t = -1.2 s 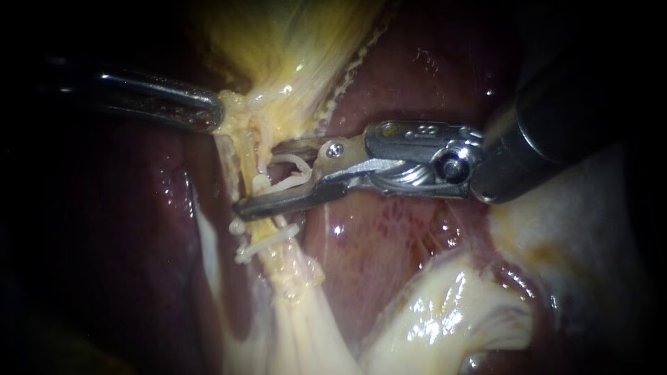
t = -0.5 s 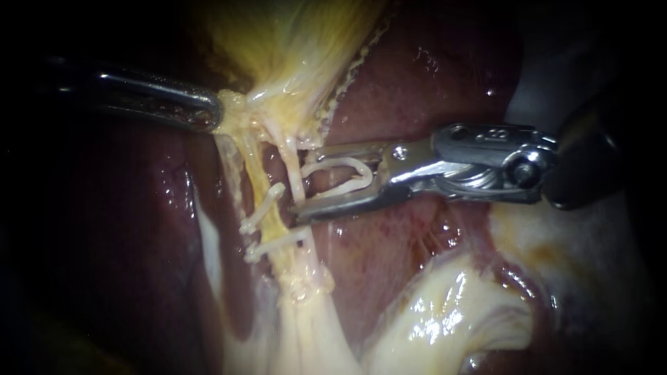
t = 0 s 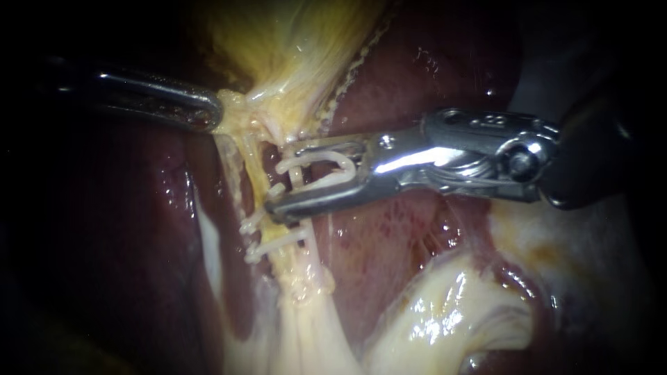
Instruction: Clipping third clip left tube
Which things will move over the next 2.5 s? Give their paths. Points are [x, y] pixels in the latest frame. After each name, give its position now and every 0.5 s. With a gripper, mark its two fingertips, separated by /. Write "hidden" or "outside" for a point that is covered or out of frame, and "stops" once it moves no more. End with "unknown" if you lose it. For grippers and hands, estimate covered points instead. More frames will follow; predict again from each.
white plastic clip: [318, 174] [300, 172] [301, 175] [265, 178] [242, 167] [239, 156]
right gripper: [267, 209]/[285, 149] [253, 205]/[268, 151] [256, 203]/[271, 155] [223, 206]/[235, 159] [197, 195]/[208, 153] [194, 174]/[203, 150]

